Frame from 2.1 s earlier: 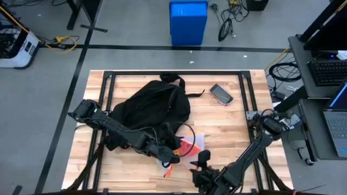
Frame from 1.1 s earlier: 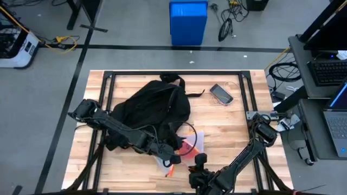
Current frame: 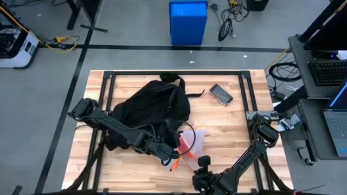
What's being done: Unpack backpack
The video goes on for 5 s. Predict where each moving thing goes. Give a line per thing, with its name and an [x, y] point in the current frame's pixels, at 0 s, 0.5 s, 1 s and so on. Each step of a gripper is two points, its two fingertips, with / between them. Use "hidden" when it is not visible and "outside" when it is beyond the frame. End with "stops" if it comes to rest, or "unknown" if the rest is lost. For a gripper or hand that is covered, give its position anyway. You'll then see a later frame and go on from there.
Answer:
white mesh pouch with orange trim: [181, 150] [180, 150] [181, 150] [181, 150] [181, 150] [181, 150] [180, 150] [179, 149] [177, 148] [176, 147] [175, 145]
left gripper: [178, 143]/[177, 146] [177, 143]/[176, 146] [184, 139]/[176, 153] [188, 140]/[179, 155] [188, 142]/[180, 155] [187, 143]/[180, 154] [185, 146]/[181, 153] [181, 149]/[180, 152] [178, 150]/[177, 153] [177, 149]/[176, 152] [176, 147]/[175, 150]
right gripper: [194, 172]/[195, 171] [195, 174]/[196, 172] [196, 174]/[196, 171] [188, 161]/[190, 158] [185, 158]/[188, 156] [184, 158]/[187, 156] [186, 159]/[188, 157] [184, 157]/[187, 155] [181, 152]/[183, 150] [179, 149]/[182, 147] [176, 147]/[182, 142]

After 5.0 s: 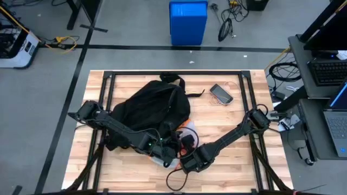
pink round scalloped case: [182, 144] [181, 143] [181, 143] [181, 143] [181, 143] [182, 143] [185, 148] [193, 161] [203, 161] [209, 141] [212, 132]
right gripper: [176, 147]/[182, 142] [173, 147]/[181, 138] [172, 147]/[181, 137] [173, 147]/[180, 137] [174, 147]/[180, 139] [177, 146]/[181, 141] [182, 151]/[186, 145] [191, 163]/[195, 158] [200, 163]/[204, 157] [204, 145]/[210, 141] [207, 138]/[213, 133]

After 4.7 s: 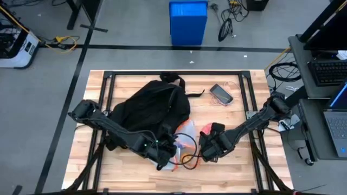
right gripper: [206, 138]/[212, 134] [207, 138]/[214, 133] [209, 137]/[216, 133] [208, 140]/[217, 135] [202, 158]/[213, 150] [189, 161]/[197, 152] [183, 161]/[190, 151] [180, 161]/[188, 150] stops

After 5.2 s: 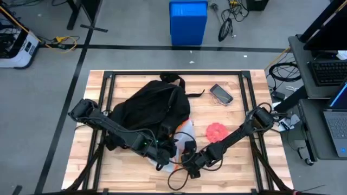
small yellow ball: [183, 157] [181, 155] hidden hidden hidden hidden [220, 149] [226, 145] [230, 144] stops
right gripper: [178, 160]/[186, 151] [177, 159]/[184, 152] [178, 160]/[185, 153] [179, 164]/[187, 157] [189, 167]/[198, 162] [203, 165]/[213, 163] [213, 152]/[223, 154] [221, 144]/[230, 147] [225, 142]/[234, 145] [224, 143]/[234, 147] [222, 143]/[235, 147]

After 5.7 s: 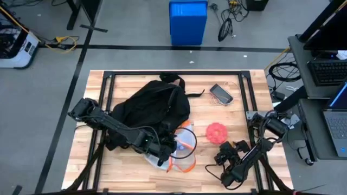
right gripper: [220, 143]/[236, 147] [204, 166]/[213, 153] [181, 167]/[185, 153] [178, 166]/[183, 155] [176, 165]/[182, 156] [177, 162]/[182, 155] [174, 159]/[180, 153] [171, 156]/[177, 150] [171, 153]/[175, 150] [174, 156]/[176, 154] [181, 158]/[183, 156]

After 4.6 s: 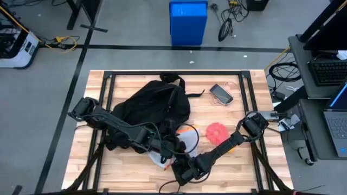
flat gray packet: hidden hidden hidden [192, 161] [190, 159] [195, 149] [211, 134] [220, 131] [219, 130] [216, 130] [216, 131]
left gripper: [176, 141]/[175, 144] [176, 140]/[175, 143] [176, 139]/[175, 142] [176, 138]/[175, 141] [176, 137]/[175, 140] [175, 136]/[174, 138] stops
right gripper: [174, 157]/[176, 155] [182, 159]/[184, 157] [190, 161]/[192, 159] [198, 162]/[200, 161] [195, 161]/[197, 159] [200, 150]/[201, 149] [216, 136]/[217, 133] [224, 134]/[225, 132] [221, 133]/[222, 131] [217, 133]/[219, 130] [215, 134]/[220, 130]

